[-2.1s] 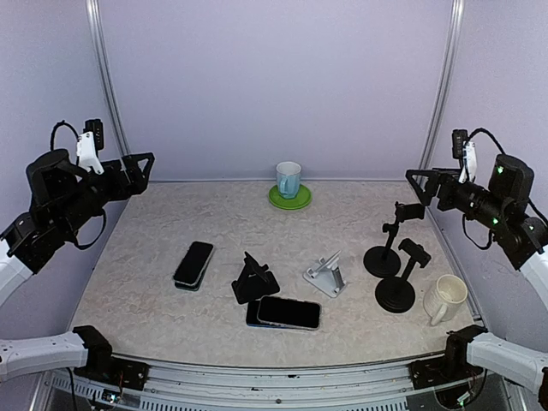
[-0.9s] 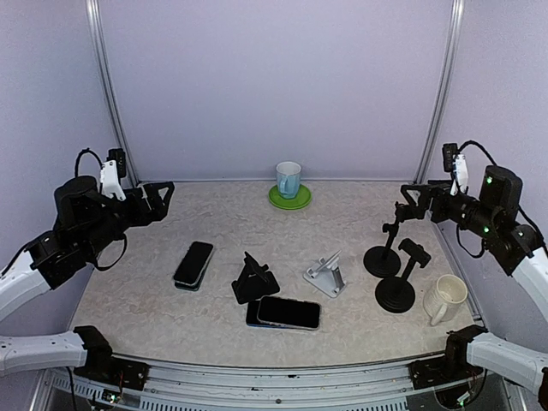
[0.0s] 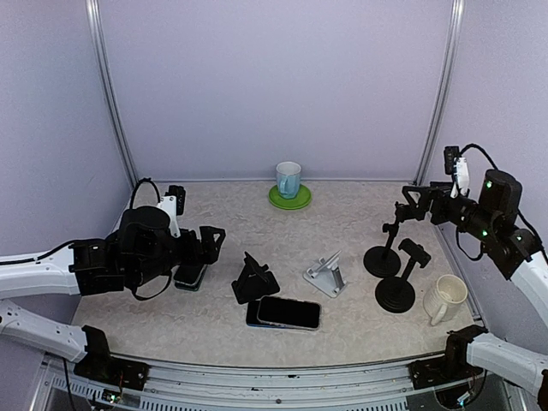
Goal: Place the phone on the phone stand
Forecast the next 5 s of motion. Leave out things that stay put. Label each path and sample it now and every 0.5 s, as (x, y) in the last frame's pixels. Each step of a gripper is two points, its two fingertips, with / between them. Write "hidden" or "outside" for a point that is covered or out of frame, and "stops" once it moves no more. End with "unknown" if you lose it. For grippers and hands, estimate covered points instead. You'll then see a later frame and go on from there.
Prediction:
black folding phone stand: (255, 280) (255, 280) (255, 280) (255, 280) (255, 280) (254, 278) (253, 275) (252, 271) stops
robot's left gripper: (189, 233)/(224, 233) (194, 252)/(229, 253) (202, 264)/(237, 267) (209, 275)/(244, 279) (214, 283)/(248, 289) (207, 277)/(241, 283) (204, 273)/(238, 278) (203, 258)/(237, 262) (196, 254)/(229, 256) (207, 269)/(239, 271) (207, 267)/(239, 269)

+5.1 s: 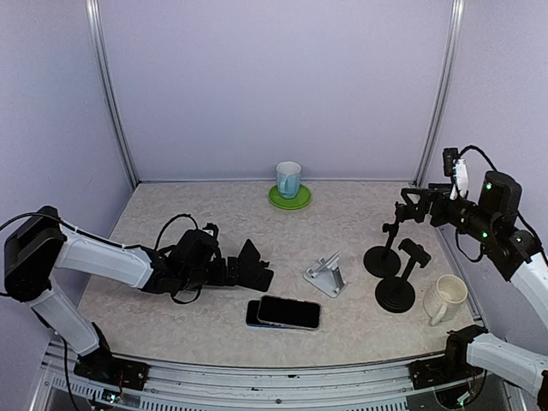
black folding phone stand: (252, 268) (250, 262) (249, 261) (249, 263) (248, 265) (248, 265) (248, 265) (248, 265) (248, 264) (234, 243) (220, 221)
robot's left gripper: (207, 266)/(239, 268) (211, 251)/(243, 252) (204, 252)/(236, 253) (201, 251)/(234, 251) (207, 252)/(240, 251) (227, 252)/(248, 251) (232, 248)/(245, 247) (240, 249)/(243, 249) (242, 246)/(243, 246) (230, 223)/(231, 223) (212, 202)/(213, 202)

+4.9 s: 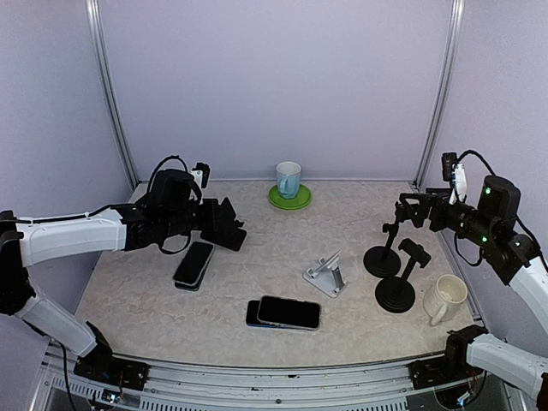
black folding phone stand: (224, 227) (210, 208) (196, 199) (190, 197) (185, 196) (180, 200) (180, 206) stops
robot's left gripper: (219, 209)/(220, 209) (204, 186)/(204, 186) (194, 180)/(195, 180) (186, 187)/(186, 188) (182, 177)/(182, 177) (175, 186)/(175, 187) (175, 191)/(175, 191) (172, 189)/(173, 190) (169, 186)/(172, 189) (152, 188)/(171, 197) (150, 195)/(174, 200)
robot's right gripper: (402, 196)/(427, 191) (402, 197)/(427, 192) (402, 198)/(425, 192) (401, 199)/(422, 192) (400, 201)/(421, 193) stops

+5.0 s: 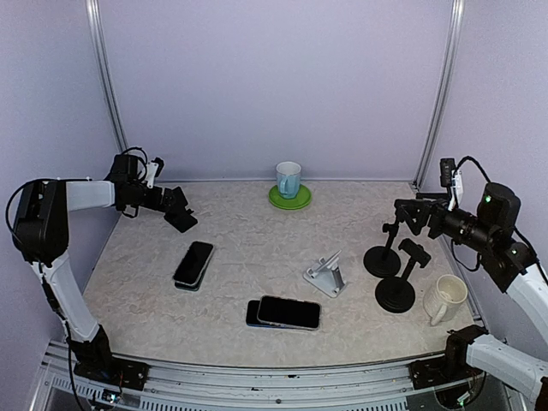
robot's left gripper: (151, 194)/(175, 200) (144, 200)/(169, 205) (137, 200)/(163, 205) (141, 173)/(170, 179) (147, 152)/(183, 154) (154, 179)/(189, 178) (172, 207)/(209, 211) (179, 220)/(216, 224) (175, 223)/(212, 226) (177, 227)/(213, 230) (179, 229)/(216, 232)
robot's right gripper: (397, 202)/(417, 196) (397, 202)/(418, 196) (397, 202)/(418, 196) (397, 203)/(418, 197) (397, 190)/(421, 186) (362, 192)/(391, 185) (324, 215)/(360, 208) (304, 227)/(345, 233) (332, 241)/(362, 255) (333, 244)/(356, 256) (331, 249)/(347, 257)

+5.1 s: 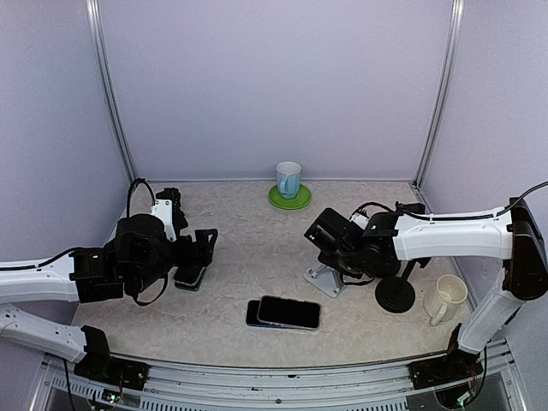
silver folding phone stand: (326, 275) (326, 275) (324, 273) (315, 263) (289, 244) (272, 249) (265, 272) (263, 295) (263, 304) (263, 307) (264, 309)
robot's left gripper: (180, 230)/(216, 232) (181, 230)/(217, 233) (181, 231)/(218, 234) (180, 225)/(216, 228) (177, 207)/(207, 217) (229, 235)/(246, 268) (239, 251)/(249, 285) (256, 267)/(259, 293) (260, 276)/(261, 291) (262, 284)/(262, 288) (264, 285)/(264, 286)
robot's right gripper: (331, 250)/(346, 258) (333, 253)/(339, 256) (334, 253)/(335, 253) (322, 244)/(322, 244) (298, 218)/(298, 218) (282, 227)/(282, 227) (275, 255)/(275, 255) (273, 274)/(273, 274) (272, 283)/(272, 283) (272, 285)/(272, 285) (272, 288)/(273, 279)

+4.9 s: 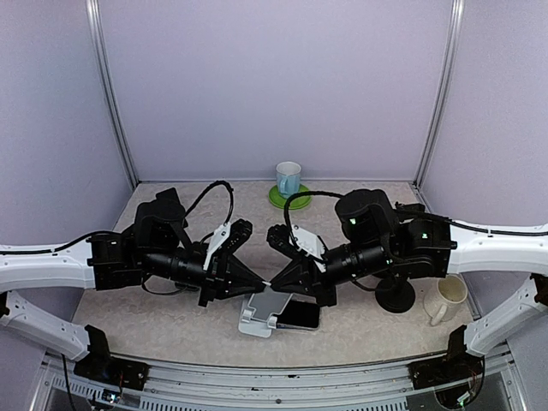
silver folding phone stand: (264, 309) (259, 292) (250, 260) (242, 246) (236, 242) stops
robot's left gripper: (263, 286)/(263, 287) (261, 277)/(261, 277) (247, 240)/(247, 241) (228, 193)/(228, 193) (213, 169)/(213, 169) (213, 176)/(215, 177) (239, 186)/(247, 189) (251, 214)/(260, 218) (253, 219)/(262, 224) (251, 223)/(259, 228) (253, 226)/(257, 228)
robot's right gripper: (273, 286)/(273, 286) (273, 281)/(284, 242) (290, 265)/(310, 229) (300, 268)/(322, 234) (301, 273)/(322, 241) (291, 281)/(312, 249) (297, 272)/(319, 241) (308, 264)/(331, 233) (310, 268)/(333, 237) (312, 272)/(335, 240) (312, 274)/(336, 240)

